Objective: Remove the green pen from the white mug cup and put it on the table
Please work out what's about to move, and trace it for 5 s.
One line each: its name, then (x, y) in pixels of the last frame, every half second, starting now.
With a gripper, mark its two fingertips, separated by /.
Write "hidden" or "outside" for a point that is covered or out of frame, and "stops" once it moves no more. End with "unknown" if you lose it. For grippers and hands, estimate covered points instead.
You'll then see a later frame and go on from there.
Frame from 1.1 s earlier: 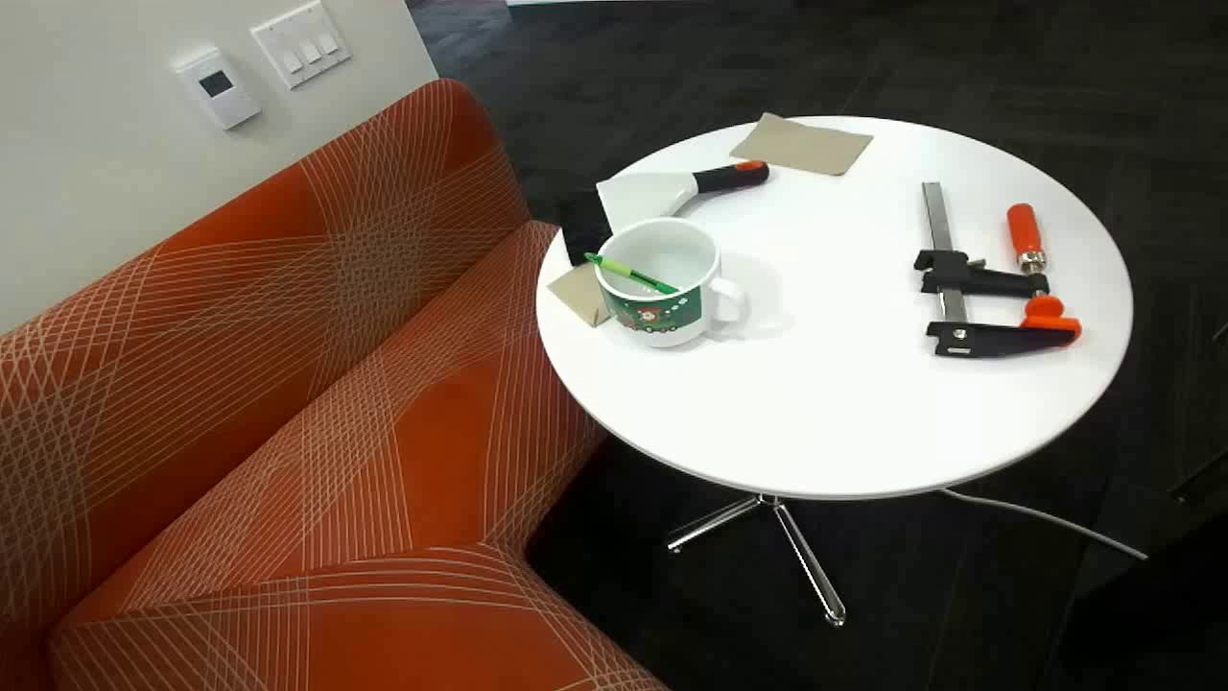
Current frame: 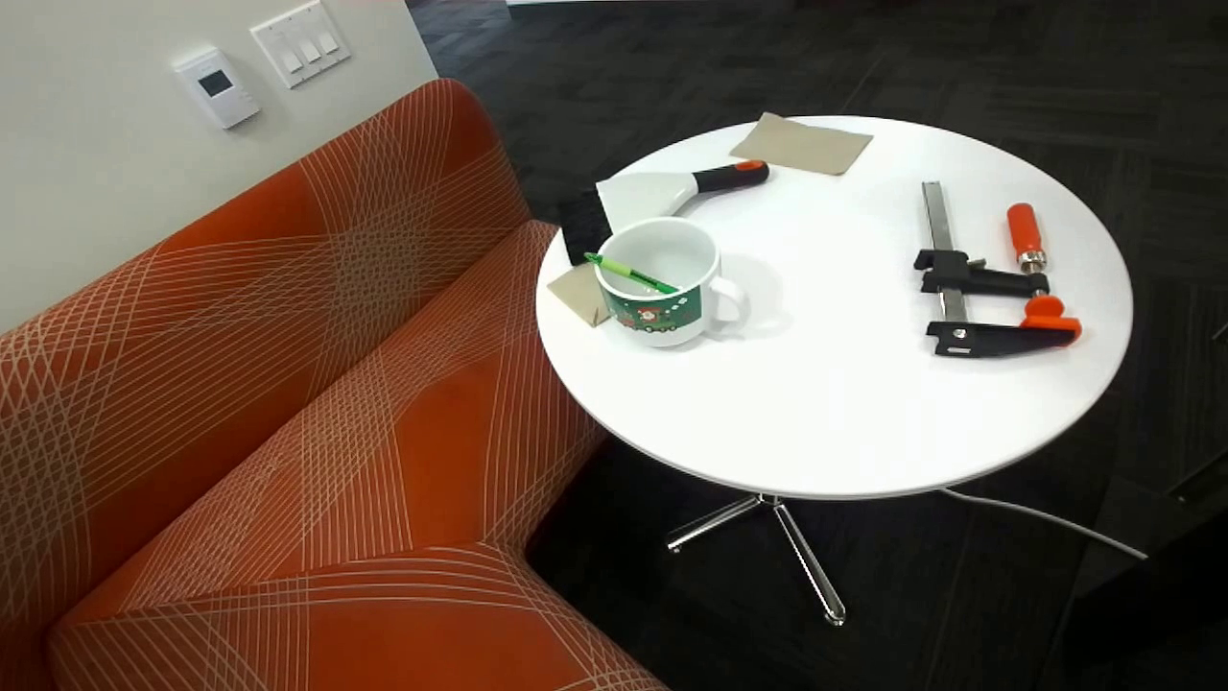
gripper: outside outside outside outside outside/(702, 50) (662, 116)/(663, 172) (651, 180)/(650, 227) (647, 225)/(646, 260) (642, 240)/(641, 276) (644, 255)/(643, 287) (644, 273)/(644, 290)

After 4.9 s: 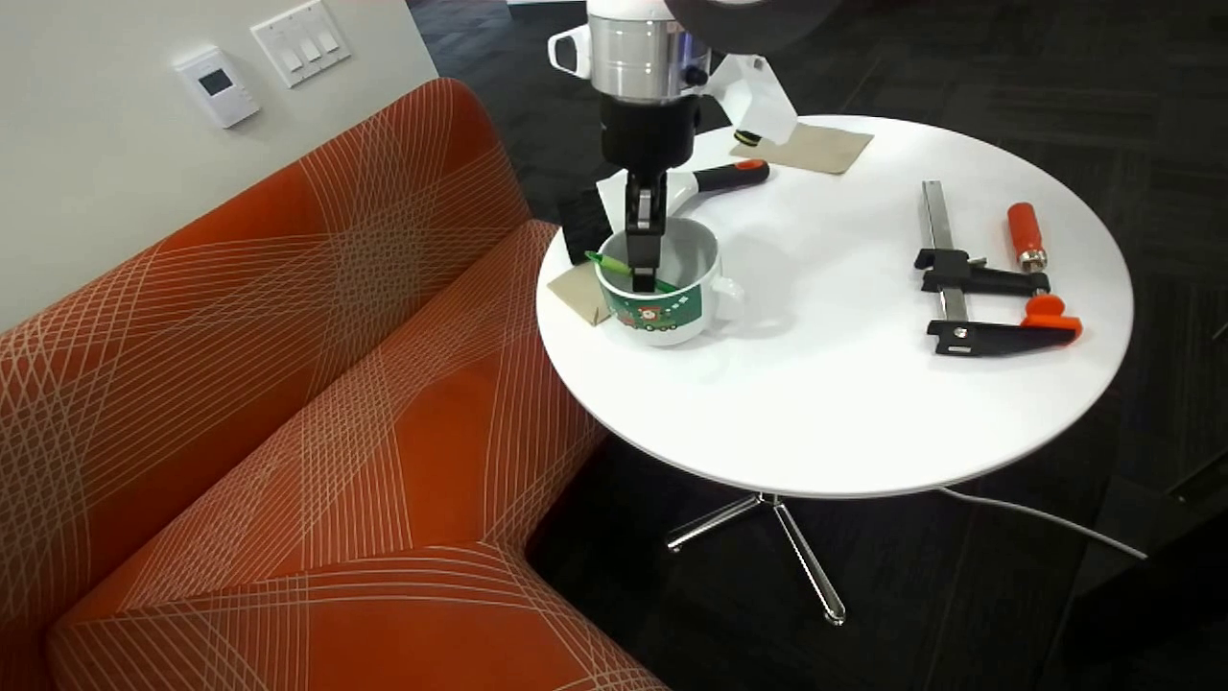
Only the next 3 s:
green pen: (639, 274) (639, 213) (639, 151) (692, 115) (778, 126) (828, 159) (839, 217)
gripper: (645, 271)/(644, 291) (638, 272)/(638, 278) (624, 178)/(624, 184) (705, 88)/(704, 95) (798, 96)/(796, 103) (839, 166)/(836, 172) (847, 180)/(832, 210)

